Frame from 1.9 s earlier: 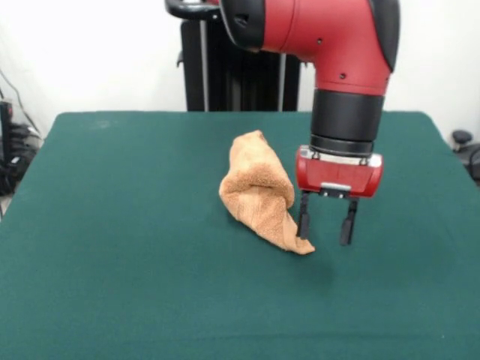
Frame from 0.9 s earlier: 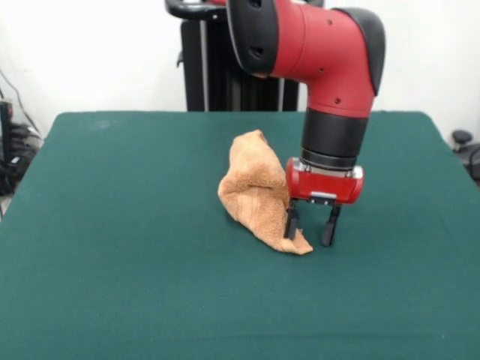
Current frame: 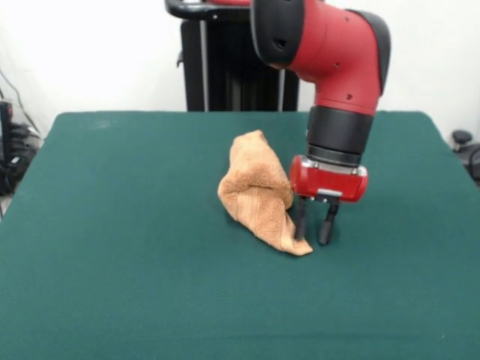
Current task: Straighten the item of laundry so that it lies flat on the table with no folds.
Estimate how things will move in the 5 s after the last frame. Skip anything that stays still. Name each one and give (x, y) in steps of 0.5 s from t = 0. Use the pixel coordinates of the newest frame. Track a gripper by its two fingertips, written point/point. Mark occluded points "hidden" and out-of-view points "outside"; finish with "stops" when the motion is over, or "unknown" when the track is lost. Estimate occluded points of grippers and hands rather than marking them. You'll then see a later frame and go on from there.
gripper: (325, 244)/(303, 241) (317, 241)/(317, 241) (316, 241)/(316, 241) (315, 240)/(315, 240) (313, 230)/(313, 230) (297, 215)/(297, 215) (291, 214)/(291, 214) (288, 218)/(288, 218) (288, 222)/(288, 222) (298, 228)/(298, 228) (315, 244)/(313, 241)

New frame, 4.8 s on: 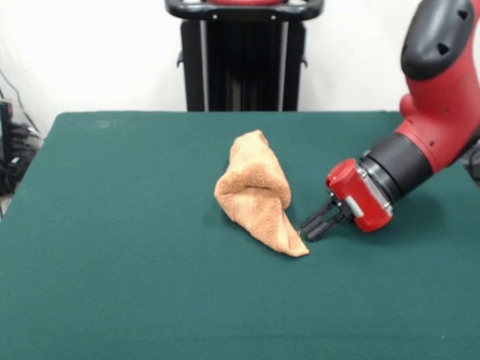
orange towel: (257, 193) (257, 193) (257, 193) (257, 193) (257, 193) (257, 193) (257, 193) (253, 185) (250, 183) (248, 182) (244, 182)
gripper: (308, 238)/(308, 238) (328, 252)/(313, 232) (334, 256)/(316, 233) (335, 256)/(317, 234) (345, 263)/(324, 242) (337, 278)/(315, 258) (303, 274)/(280, 255) (290, 241)/(273, 219) (288, 234)/(272, 212) (273, 232)/(256, 210) (254, 233)/(238, 211)

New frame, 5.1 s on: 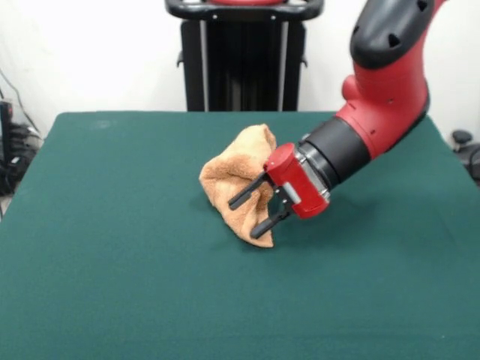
gripper: (250, 234)/(233, 213) (235, 244)/(218, 224) (212, 239)/(203, 229) (207, 238)/(207, 238) (208, 239)/(208, 239) (206, 238)/(206, 238) (206, 243)/(190, 232) (208, 245)/(188, 231) (212, 245)/(192, 231) (218, 243)/(198, 230) (216, 245)/(195, 233)

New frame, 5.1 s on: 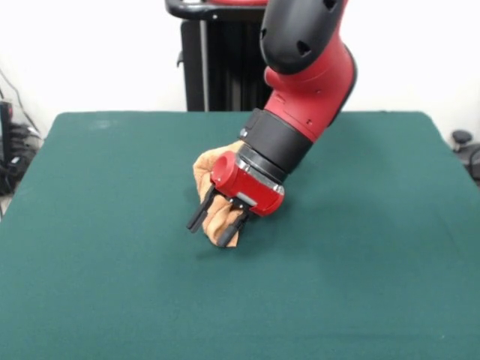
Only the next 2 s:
gripper: (216, 245)/(195, 233) (217, 246)/(195, 235) (218, 239)/(196, 229) (218, 223)/(196, 212) (217, 224)/(195, 214)

